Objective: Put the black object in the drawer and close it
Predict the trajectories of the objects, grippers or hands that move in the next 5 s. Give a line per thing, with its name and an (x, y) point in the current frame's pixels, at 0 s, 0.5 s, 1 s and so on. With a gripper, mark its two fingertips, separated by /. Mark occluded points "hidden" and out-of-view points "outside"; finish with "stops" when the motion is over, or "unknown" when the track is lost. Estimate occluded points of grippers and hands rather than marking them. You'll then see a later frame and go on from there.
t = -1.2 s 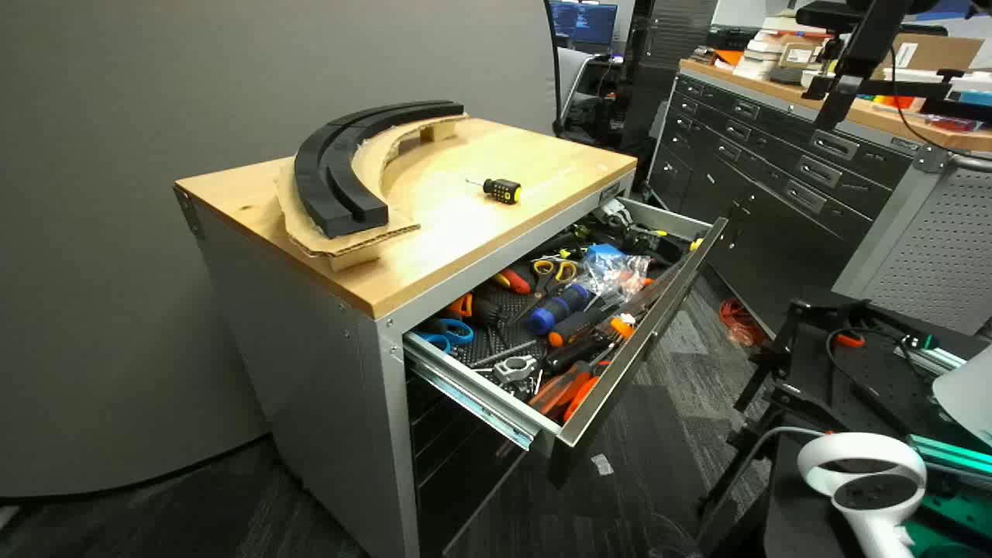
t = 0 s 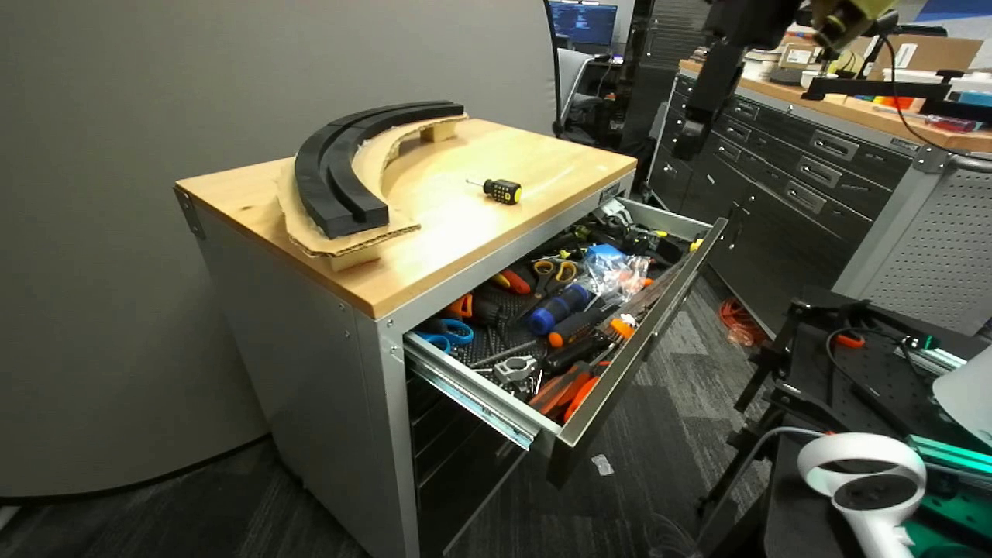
black and yellow stubby screwdriver: (498, 191) (498, 191) (498, 191) (498, 191) (502, 191) (557, 212) (610, 245) (635, 286) (618, 296) (608, 292) (555, 271)
black metal tool drawer: (569, 319) (569, 319) (569, 319) (569, 319) (569, 319) (569, 319) (569, 319) (570, 320) (573, 322) (565, 320) (522, 310)
gripper: (688, 152)/(679, 159) (549, 160)/(519, 170) (501, 155)/(465, 170) (516, 183)/(484, 199) (509, 190)/(494, 197) (542, 194)/(529, 202) (640, 252)/(628, 262) (686, 265)/(665, 287) (753, 250)/(736, 272) (705, 295)/(691, 305) (622, 288)/(622, 288)

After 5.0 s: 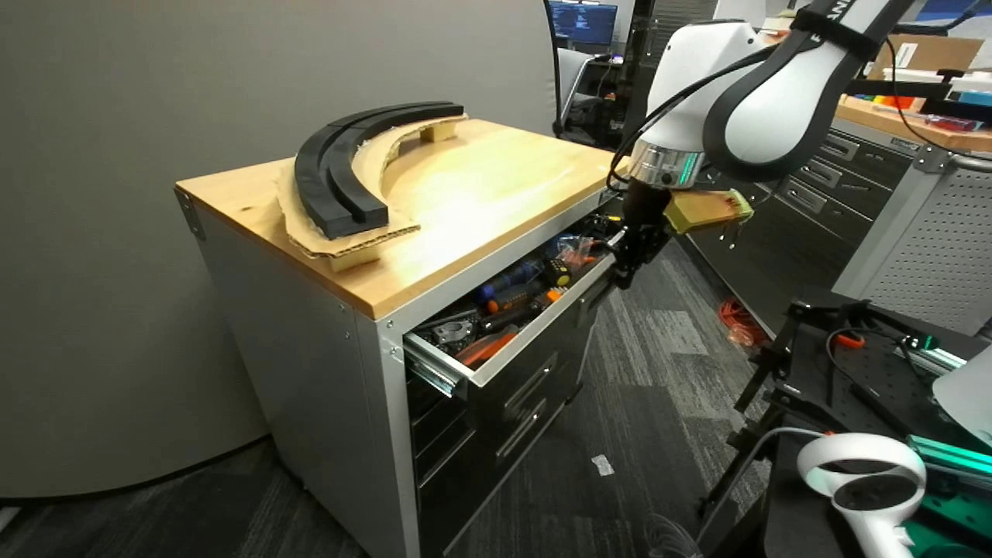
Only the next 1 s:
black metal tool drawer: (522, 310) (513, 307) (503, 305)
gripper: (622, 288)/(622, 288) (562, 282)/(561, 282) (547, 276)/(546, 277)

